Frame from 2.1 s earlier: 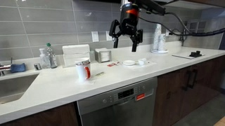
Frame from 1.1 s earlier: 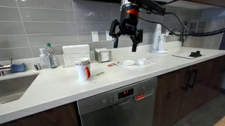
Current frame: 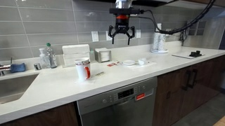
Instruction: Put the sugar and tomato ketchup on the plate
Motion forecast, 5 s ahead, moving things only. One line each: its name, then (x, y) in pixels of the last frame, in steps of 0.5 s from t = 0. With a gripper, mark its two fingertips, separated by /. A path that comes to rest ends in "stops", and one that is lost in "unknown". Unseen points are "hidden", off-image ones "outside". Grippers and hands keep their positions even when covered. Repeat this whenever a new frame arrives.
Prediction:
white sugar packet: (118, 64) (118, 64) (118, 64) (118, 64) (118, 64) (118, 64) (118, 64) (118, 64) (118, 64) (119, 63) (122, 62)
gripper: (128, 45)/(114, 45) (127, 50)/(116, 50) (124, 54)/(115, 53) (122, 59)/(114, 57) (121, 62)/(114, 60) (121, 62)/(113, 60) (121, 64)/(114, 62) (119, 65)/(114, 63) (117, 64)/(115, 64) (115, 63)/(115, 63) (115, 60)/(115, 60)

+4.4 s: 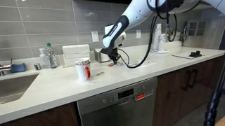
white sugar packet: (118, 64) (122, 62) (125, 61) (128, 61) stops
gripper: (115, 64)/(115, 64) (115, 61)/(114, 61) (122, 58)/(122, 58) (126, 60)/(126, 60) (125, 60)/(121, 58) (118, 58)/(110, 55) (115, 59)/(106, 57) (112, 63)/(104, 62) (114, 65)/(105, 65) (113, 66)/(106, 66) (109, 66)/(107, 66)

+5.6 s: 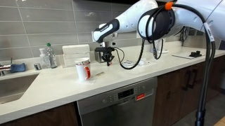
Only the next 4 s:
red ketchup packet: (110, 64) (115, 60) (121, 60) (126, 61) (129, 61) stops
gripper: (109, 66)/(109, 66) (113, 61)/(113, 61) (120, 62)/(120, 62) (125, 62)/(125, 62) (127, 62)/(127, 62) (128, 62)/(125, 61) (123, 58)/(116, 56) (119, 56)/(109, 55) (123, 52)/(111, 52)

